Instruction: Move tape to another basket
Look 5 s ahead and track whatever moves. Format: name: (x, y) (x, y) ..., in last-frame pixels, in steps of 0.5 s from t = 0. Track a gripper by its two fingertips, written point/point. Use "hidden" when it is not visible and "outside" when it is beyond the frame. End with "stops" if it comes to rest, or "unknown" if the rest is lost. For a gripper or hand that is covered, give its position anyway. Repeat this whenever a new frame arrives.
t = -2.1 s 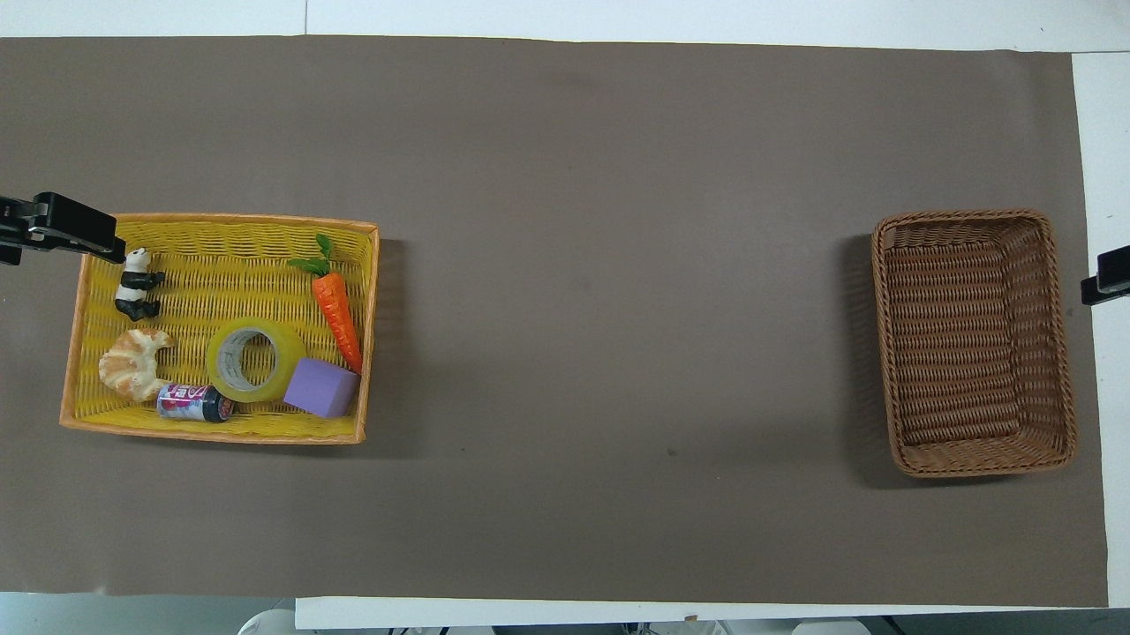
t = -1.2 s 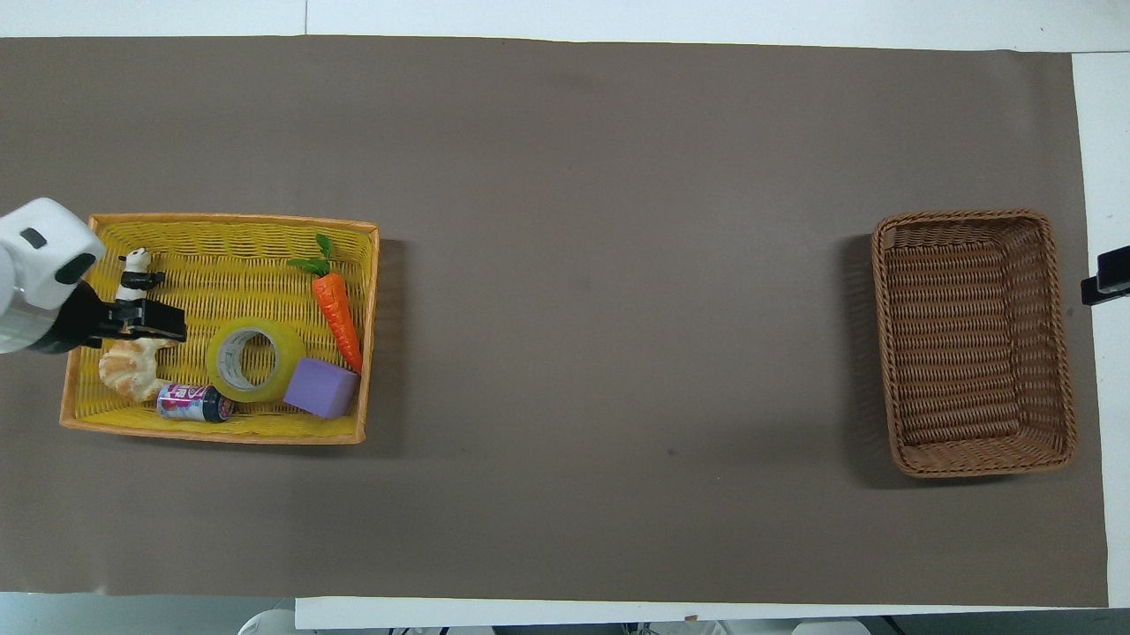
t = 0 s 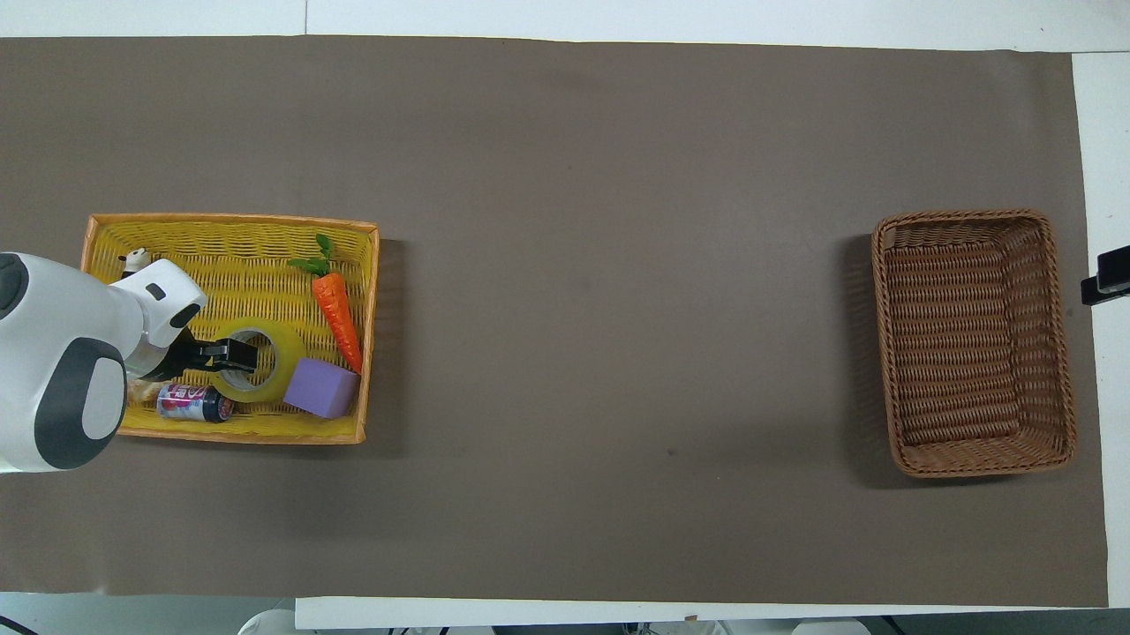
yellow tape roll: (256, 360) (256, 360) (256, 360) (257, 367) (241, 334) (358, 280) (486, 275) (523, 278) (524, 285) stops
left gripper: (256, 360)/(252, 356) (263, 365)/(260, 362) (270, 367)/(264, 365) (257, 365)/(252, 362) (230, 332)/(228, 322) (347, 285)/(341, 263) (476, 277)/(471, 257) (514, 277)/(510, 258) (517, 283)/(514, 265) stops
right gripper: (1081, 293)/(1098, 266) (1081, 293)/(1098, 266) (1081, 293)/(1098, 266) (1081, 293)/(1098, 266) (1081, 293)/(1098, 266) (1081, 293)/(1098, 266) (1081, 293)/(1098, 266) (1075, 307)/(1092, 282) (992, 309)/(1000, 302) (701, 253)/(700, 248) (544, 262)/(540, 254)

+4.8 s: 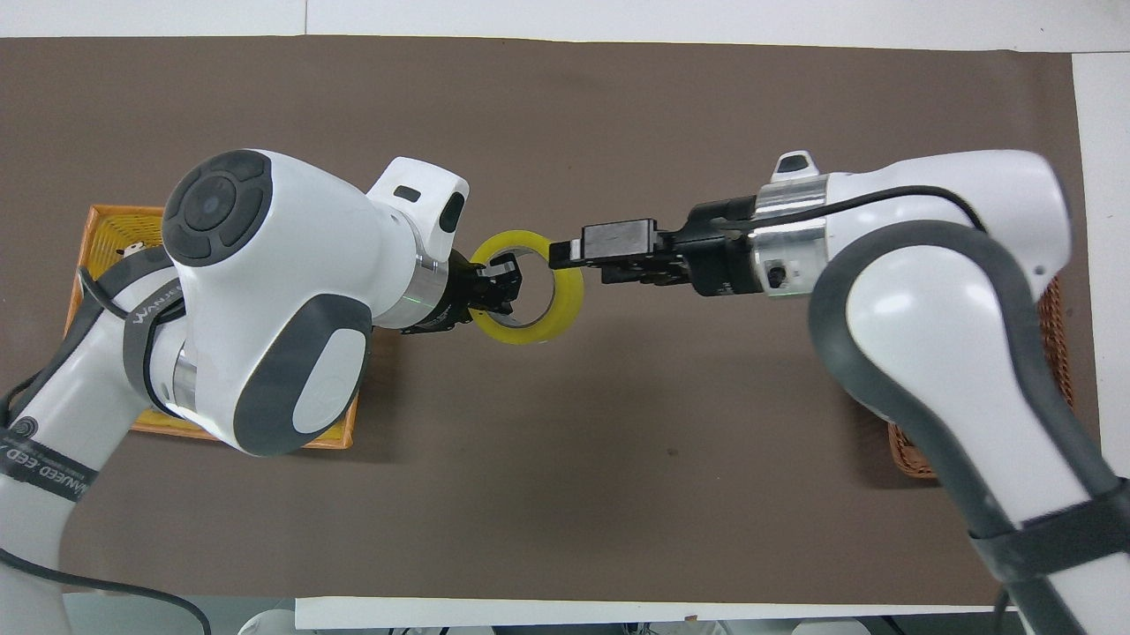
yellow tape roll: (524, 288) (523, 289) (523, 293) (523, 294) (523, 296) (521, 296) (519, 296) (558, 287) (794, 295) (926, 338) (967, 371)
left gripper: (519, 284)/(516, 266) (517, 286)/(514, 268) (517, 289)/(512, 272) (517, 291)/(512, 273) (517, 291)/(512, 273) (517, 291)/(512, 273) (517, 290)/(512, 272) (420, 311)/(482, 269) (210, 284)/(286, 248) (142, 263)/(162, 237) (137, 258)/(124, 235)
right gripper: (553, 261)/(549, 254) (530, 263)/(525, 254) (533, 274)/(530, 266) (533, 277)/(530, 270) (532, 280)/(528, 275) (531, 284)/(530, 279) (533, 287)/(531, 281) (576, 278)/(574, 273) (818, 285)/(817, 279) (950, 331)/(950, 326) (990, 364)/(990, 360)

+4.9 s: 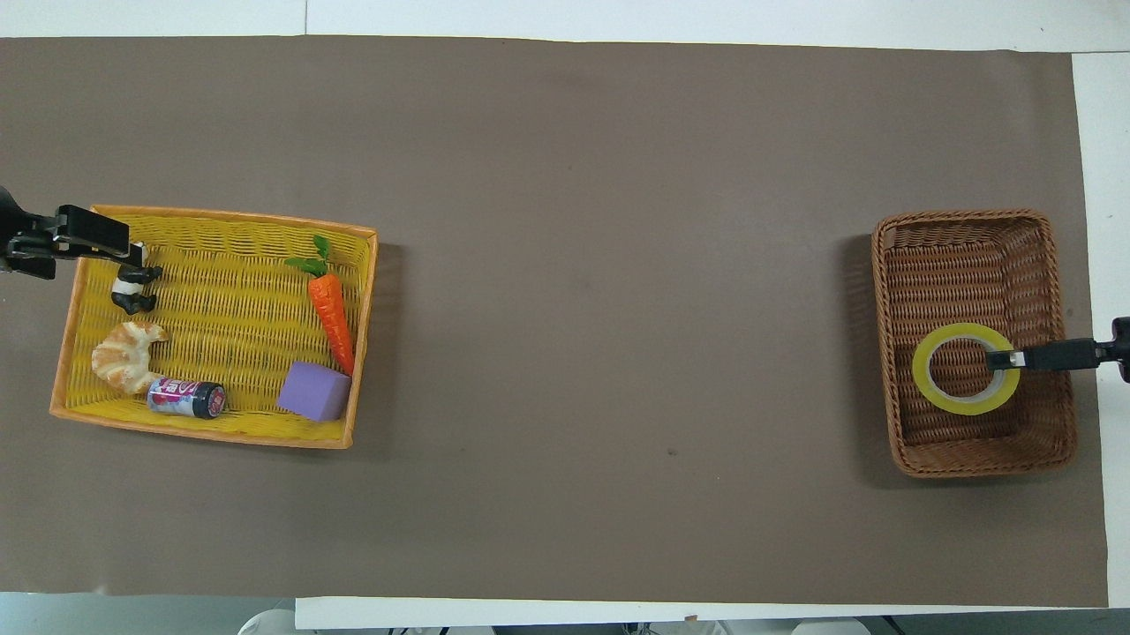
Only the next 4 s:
left gripper: (141, 258)/(129, 235) (123, 258)/(109, 235) (110, 257)/(95, 234) (122, 252)/(112, 230) (137, 248)/(130, 226) (126, 247)/(117, 224) (131, 252)/(122, 229) (130, 252)/(122, 229) (122, 245)/(111, 222)
right gripper: (989, 362)/(989, 358) (994, 371)/(994, 368) (996, 379)/(996, 375) (994, 374)/(994, 370) (1011, 345)/(1026, 340) (1019, 306)/(1036, 304) (1079, 300)/(1093, 280) (1058, 274)/(1072, 254) (1073, 280)/(1089, 259)

